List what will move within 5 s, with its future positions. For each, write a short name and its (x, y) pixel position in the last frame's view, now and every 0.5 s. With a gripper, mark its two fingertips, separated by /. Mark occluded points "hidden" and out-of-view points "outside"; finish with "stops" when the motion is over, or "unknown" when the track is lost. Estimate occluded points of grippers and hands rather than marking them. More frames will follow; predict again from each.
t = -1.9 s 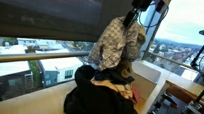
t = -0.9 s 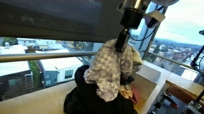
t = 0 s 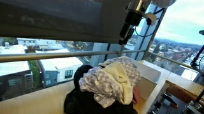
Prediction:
checkered lilac shirt: (108, 81) (108, 81) (108, 81) (108, 81) (108, 81) (108, 81) (108, 81) (107, 82) (106, 85) (104, 88) (104, 88)
pale yellow towel: (119, 81) (119, 81) (119, 81) (119, 81) (119, 81) (119, 81) (119, 81) (119, 83) (120, 87) stops
red and green plush toy: hidden hidden hidden hidden hidden hidden hidden (127, 58) (114, 53) (109, 56) (110, 61)
gripper: (124, 44)/(120, 45) (137, 57)/(132, 59) (143, 71)/(138, 73) (145, 79)/(140, 82) (144, 83)/(140, 86) (141, 84)/(140, 85) (136, 70)/(135, 71) (125, 60)/(125, 60) (112, 53)/(111, 53) (108, 56)/(108, 56) (110, 62)/(109, 63)

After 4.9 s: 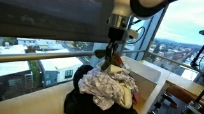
pale yellow towel: (120, 86) (122, 88) (123, 89) (123, 89) (123, 89) (123, 89) (123, 89) (123, 89) (123, 89) (123, 90) (123, 92)
red and green plush toy: (110, 60) (111, 63) (112, 66) (113, 66) (112, 66) (112, 66) (112, 66) (112, 66) (111, 66) (109, 68) (107, 71)
gripper: (109, 61)/(109, 62) (112, 67)/(111, 68) (113, 68)/(112, 69) (115, 65)/(112, 68) (118, 56)/(113, 60) (119, 54)/(114, 58) (119, 55)/(114, 58) (119, 55)/(114, 58) (119, 55)/(114, 58) (116, 62)/(111, 68) (114, 73)/(109, 80)

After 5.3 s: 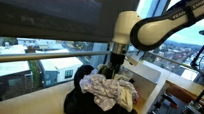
checkered lilac shirt: (105, 91) (105, 90) (107, 83) (114, 75) (122, 68) (133, 60) (144, 52) (152, 44) (150, 43) (141, 50) (132, 57)
pale yellow towel: (124, 93) (124, 91) (125, 78) (134, 57) (146, 34) (157, 21) (167, 11) (174, 5) (166, 9) (149, 22) (139, 38)
red and green plush toy: (107, 73) (105, 70) (110, 59) (125, 40) (144, 19) hidden hidden hidden hidden (145, 7) (136, 25)
gripper: (114, 78)/(109, 84) (110, 79)/(108, 82) (114, 65)/(112, 66) (129, 46)/(128, 47) (148, 24)/(147, 24) (159, 12)/(158, 11) outside outside outside (150, 9)/(148, 9) (140, 29)/(138, 30)

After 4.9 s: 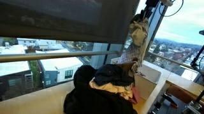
checkered lilac shirt: (132, 55) (132, 62) (132, 68) (132, 73) stops
pale yellow towel: (139, 35) (137, 45) (136, 55) (135, 65) (135, 65) (135, 65) (135, 65) (135, 65) stops
red and green plush toy: (137, 22) (134, 36) (131, 50) (128, 64) (128, 64) (128, 64) (128, 64) hidden hidden hidden hidden
brown plush toy: (126, 67) (125, 67) (125, 67) (124, 67) (124, 67) (124, 67) (124, 67) (125, 68) (125, 68) (126, 68) (132, 64)
gripper: (141, 24)/(140, 25) (140, 41)/(138, 42) (144, 48)/(141, 50) (148, 47)/(143, 49) (134, 56)/(129, 59) (124, 66)/(119, 70) (123, 57)/(118, 60) (122, 61)/(118, 65) (123, 68)/(118, 71) (123, 71)/(120, 73) (129, 62)/(128, 62)

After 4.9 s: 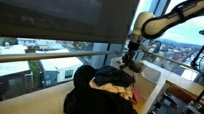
brown plush toy: (130, 65) (141, 61) (136, 69) stops
navy garment: (113, 77) (113, 77) (113, 77) (113, 77) (113, 77) (113, 77) (114, 78) (114, 81) (114, 76) (115, 72) (126, 57)
peach garment: (113, 89) (113, 89) (113, 89) (113, 89) (113, 89) (113, 89) (113, 89) (114, 90) (113, 88) (112, 86) (121, 73)
gripper: (127, 64)/(126, 64) (139, 57)/(138, 58) (143, 62)/(139, 63) (138, 60)/(133, 63) (128, 65)/(124, 70) (120, 61)/(116, 67) (114, 75)/(110, 81) (113, 85)/(108, 90) (112, 85)/(109, 88) (111, 81)/(110, 82) (118, 60)/(118, 60)

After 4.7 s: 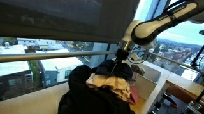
navy garment: (115, 70) (132, 51) (150, 32) (155, 32) (151, 45) (141, 65) stops
peach garment: (111, 85) (127, 66) (142, 47) (146, 47) (144, 58) (138, 70) stops
gripper: (112, 76)/(111, 76) (123, 52)/(123, 52) (145, 31)/(145, 31) (153, 39)/(153, 39) (148, 50)/(148, 50) (149, 51)/(146, 51) (146, 48)/(141, 50) (140, 68)/(136, 73) (139, 83)/(134, 89) (141, 84)/(136, 90) (138, 83)/(133, 89)

